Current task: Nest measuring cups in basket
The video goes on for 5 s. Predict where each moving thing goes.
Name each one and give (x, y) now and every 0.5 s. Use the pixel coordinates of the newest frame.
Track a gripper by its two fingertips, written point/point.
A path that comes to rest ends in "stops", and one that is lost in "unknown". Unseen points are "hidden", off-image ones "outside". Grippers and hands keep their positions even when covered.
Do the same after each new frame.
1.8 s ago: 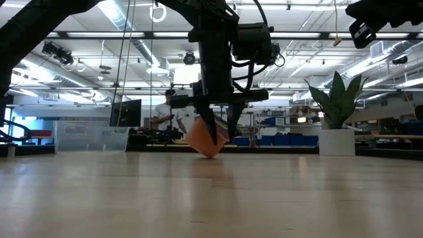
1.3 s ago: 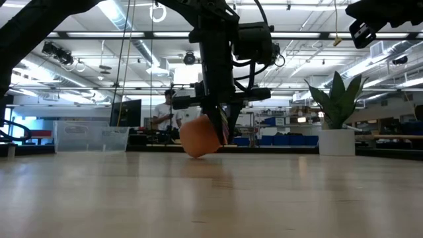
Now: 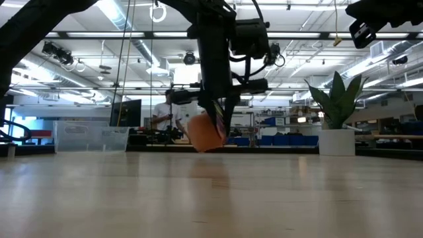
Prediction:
stack of colorful measuring cups: (207, 129) (215, 101) (200, 76) (185, 50) (171, 31) (165, 36) (154, 45) (127, 64) (109, 86) (102, 106) (99, 118)
purple measuring cup: (221, 117) (224, 89) hidden hidden hidden hidden hidden hidden hidden hidden hidden
robot's left gripper: (223, 137)/(228, 137) (226, 105)/(230, 104) (226, 70)/(229, 68) (205, 45)/(209, 44) (175, 26)/(178, 25) (167, 18)/(170, 16) (155, 43)/(158, 41) (119, 55)/(122, 53) (123, 86)/(125, 83) (113, 98)/(116, 96) (109, 123)/(112, 121)
robot's right gripper: (348, 11)/(346, 12) (346, 5)/(345, 7) (346, 5)/(345, 6) (346, 4)/(345, 6) (346, 4)/(345, 5) outside outside outside outside outside outside/(334, 0)

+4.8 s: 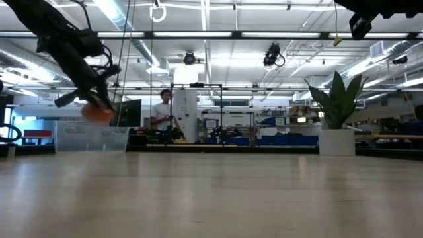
stack of colorful measuring cups: (98, 113) (100, 125) (98, 130) (96, 134) (93, 138) (97, 138) (101, 138) (102, 139) (103, 140) (104, 141) (113, 137)
purple measuring cup: hidden hidden hidden hidden (111, 137) (117, 138) (122, 139) (125, 139) (127, 140) (129, 141) (134, 133)
clear plastic basket: (91, 137) (91, 137) (92, 137) (93, 137) (94, 137) (99, 137) (104, 137) (106, 137) (107, 137) (108, 137) (113, 137)
robot's left gripper: (110, 112)/(113, 110) (108, 126)/(111, 125) (100, 135)/(103, 134) (96, 141)/(99, 140) (92, 143)/(100, 140) (93, 142)/(98, 141) (106, 137)/(109, 135) (102, 140)/(110, 136) (99, 145)/(108, 141) (102, 144)/(106, 142) (104, 142)/(108, 140)
robot's right gripper: outside/(334, 0) outside outside outside outside outside outside outside outside stops

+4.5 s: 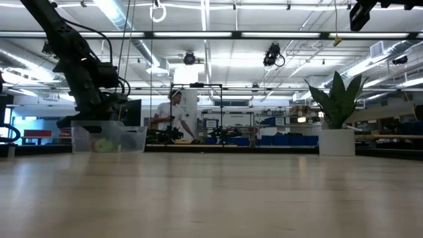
stack of colorful measuring cups: (104, 141) (113, 137) (122, 133) (128, 129) (131, 127) (139, 109) (148, 92) (155, 81) (162, 100) (182, 120) (192, 131)
purple measuring cup: (129, 141) (134, 133) (139, 124) (157, 141) (211, 151) stops
clear plastic basket: (108, 137) (113, 137) (118, 137) (121, 137) stops
robot's left gripper: (102, 144)/(106, 142) (104, 142)/(108, 140) (123, 128)/(126, 125) (130, 121)/(133, 117) (131, 118)/(134, 114) (138, 108)/(141, 103) (151, 81)/(153, 76) (154, 63)/(157, 57) (161, 80)/(165, 74) (181, 103)/(185, 96) (184, 118)/(187, 110)

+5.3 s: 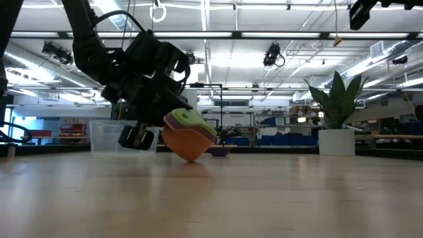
stack of colorful measuring cups: (190, 134) (187, 134) (180, 134) (175, 138) (178, 140) stops
robot's left gripper: (183, 122)/(187, 114) (171, 130)/(180, 114) (162, 119)/(171, 102) (160, 115)/(170, 99) (145, 112)/(155, 96) (161, 56)/(165, 40) (163, 30)/(162, 15) (157, 50)/(157, 37) (144, 51)/(143, 38) (131, 30)/(127, 16) (128, 27)/(124, 13)
robot's right gripper: outside outside outside outside outside outside outside (321, 26)/(321, 27) (279, 36)/(279, 36) (229, 58)/(231, 60) (223, 100)/(227, 102)

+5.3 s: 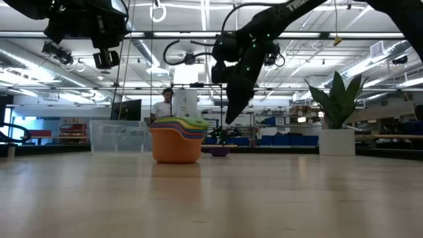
purple measuring cup: (211, 151) (211, 151) (211, 151) (210, 151) (208, 124) (196, 94) (201, 91) (207, 89) (199, 85) (197, 99) (194, 111)
robot's left gripper: (130, 31)/(128, 17) (133, 35)/(131, 21) (134, 36)/(132, 22) (133, 36)/(132, 22) (131, 32)/(129, 18) (130, 32)/(129, 18) (121, 42)/(118, 28) (94, 62)/(89, 49) (96, 59)/(90, 46) stops
robot's right gripper: (225, 121)/(226, 122) (224, 143)/(222, 142) (220, 146)/(217, 145) (219, 157)/(218, 155) (219, 126)/(218, 126) (199, 91)/(199, 91) (197, 87)/(198, 88) (190, 80)/(192, 80) (178, 70)/(179, 71) (178, 87)/(180, 88) (177, 101)/(179, 102)

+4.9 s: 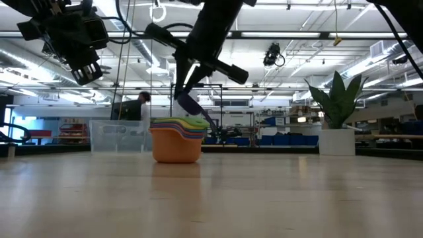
purple measuring cup: (195, 111) (192, 111) (185, 108) (180, 117) (180, 118) (180, 118) (179, 117) (182, 118) (189, 120) (199, 122) (200, 122)
robot's left gripper: (98, 59)/(92, 46) (99, 61)/(93, 48) (99, 61)/(93, 48) (99, 61)/(93, 48) (97, 61)/(91, 48) (104, 76)/(105, 64) (90, 97)/(93, 86) (122, 143)/(123, 137) (153, 159)/(156, 154) (159, 156)/(163, 153) (156, 157)/(159, 152)
robot's right gripper: (176, 98)/(177, 98) (173, 100)/(174, 100) (170, 99)/(174, 101) (170, 100)/(175, 103) (185, 109)/(185, 109) (203, 120)/(203, 120) (194, 115)/(194, 115) (203, 139)/(203, 139) (203, 141)/(203, 141) (213, 144)/(213, 144) (231, 146)/(231, 146)

